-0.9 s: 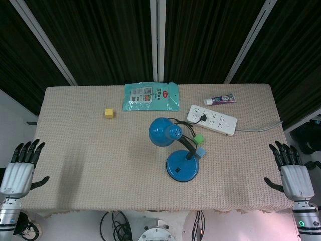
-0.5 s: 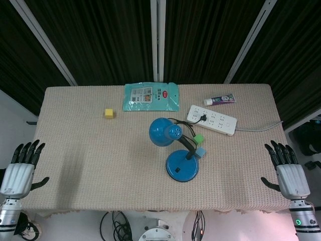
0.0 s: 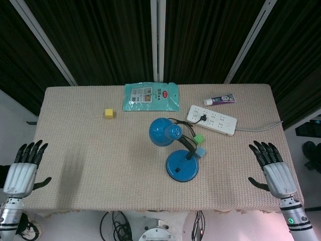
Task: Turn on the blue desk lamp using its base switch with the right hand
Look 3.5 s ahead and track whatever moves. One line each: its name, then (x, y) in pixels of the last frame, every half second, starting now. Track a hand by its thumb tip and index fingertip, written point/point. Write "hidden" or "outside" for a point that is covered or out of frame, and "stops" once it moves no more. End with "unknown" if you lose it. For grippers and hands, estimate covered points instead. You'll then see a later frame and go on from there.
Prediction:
right robot hand: (249, 178)/(250, 145) (219, 184)/(210, 160) (198, 190)/(182, 173) (193, 188)/(176, 170) (192, 187)/(176, 170) (190, 186)/(177, 170) (190, 186)/(177, 170) (216, 179)/(207, 159)

